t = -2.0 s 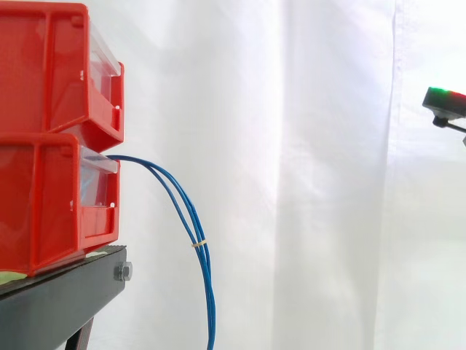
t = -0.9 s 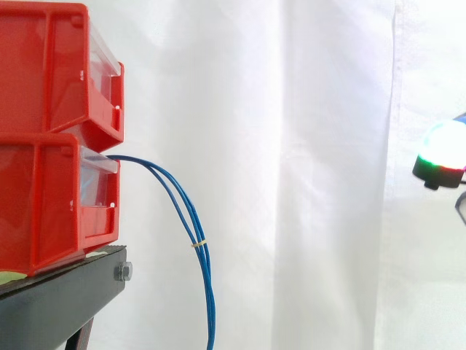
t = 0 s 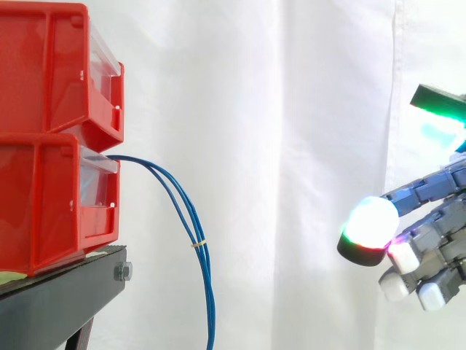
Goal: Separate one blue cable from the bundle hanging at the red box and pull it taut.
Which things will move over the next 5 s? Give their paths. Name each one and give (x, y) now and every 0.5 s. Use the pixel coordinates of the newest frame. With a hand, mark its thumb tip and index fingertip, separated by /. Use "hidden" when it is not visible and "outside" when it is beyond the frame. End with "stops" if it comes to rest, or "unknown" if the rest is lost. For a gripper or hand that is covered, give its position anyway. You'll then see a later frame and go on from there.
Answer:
blue cable with yellow tape: (199, 227) (199, 227) (199, 227) (199, 227) (195, 225) (193, 224) (192, 223) (192, 221) (190, 220) stops
blue cable: (191, 234) (191, 234) (191, 234) (190, 234) (185, 233) (182, 232) stops
blue cable: (197, 230) (197, 230) (197, 230) (196, 230) (191, 229) (188, 228) (187, 227) (185, 227) stops
five-fingered robot hand: (409, 125)/(358, 222) (358, 173)/(307, 265) (290, 181)/(243, 269) (244, 197)/(194, 291) (227, 218)/(171, 315) (219, 226)/(165, 312) (209, 226)/(164, 294) (200, 226)/(163, 276) (193, 230)/(161, 270) (194, 223)/(162, 268) (193, 206)/(159, 267)

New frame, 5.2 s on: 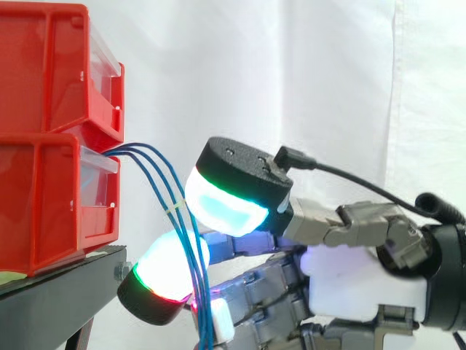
blue cable with yellow tape: (192, 217) (189, 214) (202, 213) (232, 209) (242, 201) (253, 192) (259, 178) (265, 163) (269, 153) (271, 151) (272, 150)
blue cable: (179, 231) (172, 230) (172, 230) (182, 228) (213, 220) (244, 212) (261, 195) (278, 177) (258, 185) (200, 221) (204, 223)
blue cable: (182, 225) (175, 225) (183, 224) (208, 221) (235, 212) (262, 202) (276, 185) (290, 168) (295, 157) (290, 153) (295, 148)
five-fingered robot hand: (193, 200)/(158, 267) (189, 190)/(145, 253) (187, 188)/(144, 246) (190, 181)/(151, 240) (210, 169)/(177, 227) (231, 157)/(203, 214) (237, 143)/(212, 190) (243, 129)/(222, 166) (250, 119)/(228, 149) (257, 114)/(231, 146) (249, 112)/(239, 145)

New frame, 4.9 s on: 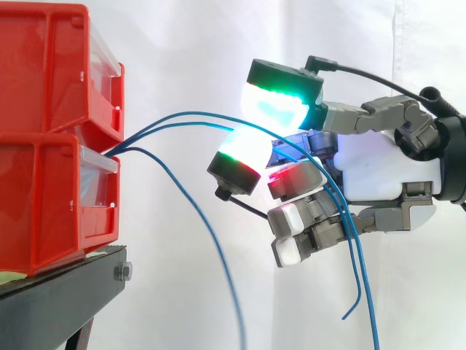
blue cable with yellow tape: (272, 149) (271, 150) (268, 157) (264, 162) (264, 161) (262, 161) (262, 161) (263, 162) (264, 162) (267, 161) (270, 161)
blue cable: (207, 222) (194, 227) (187, 229) (185, 230) (176, 232) stops
blue cable: (296, 147) (291, 149) (220, 222) (200, 227) (195, 230) stops
five-fingered robot hand: (248, 112)/(239, 144) (253, 115)/(240, 146) (274, 149)/(243, 156) (271, 136)/(248, 187) (264, 124)/(246, 181) (262, 131)/(247, 181) (260, 140)/(247, 180) (258, 148)/(246, 180) (258, 150)/(248, 182) (260, 148)/(250, 185) (261, 146)/(252, 189)

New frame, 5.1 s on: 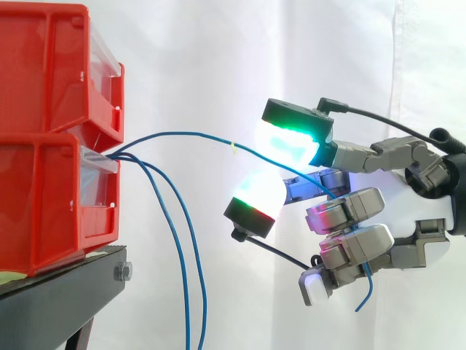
blue cable with yellow tape: (270, 161) (270, 167) (270, 172) (270, 172) (270, 161) (262, 145) (261, 143) stops
five-fingered robot hand: (261, 146)/(253, 190) (262, 153)/(256, 192) (263, 160)/(259, 194) (264, 158)/(262, 194) (264, 144)/(262, 192) (253, 132)/(252, 162) (249, 125)/(249, 160) (250, 118)/(247, 159) (253, 125)/(247, 159) (254, 128)/(247, 159) (253, 118)/(247, 159)

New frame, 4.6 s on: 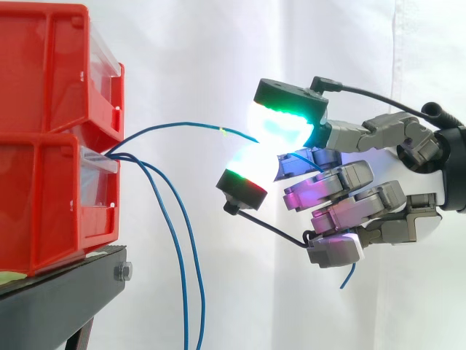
five-fingered robot hand: (254, 128)/(247, 159) (253, 115)/(247, 159) (250, 126)/(247, 159) (250, 123)/(248, 152) (251, 125)/(248, 154) stops

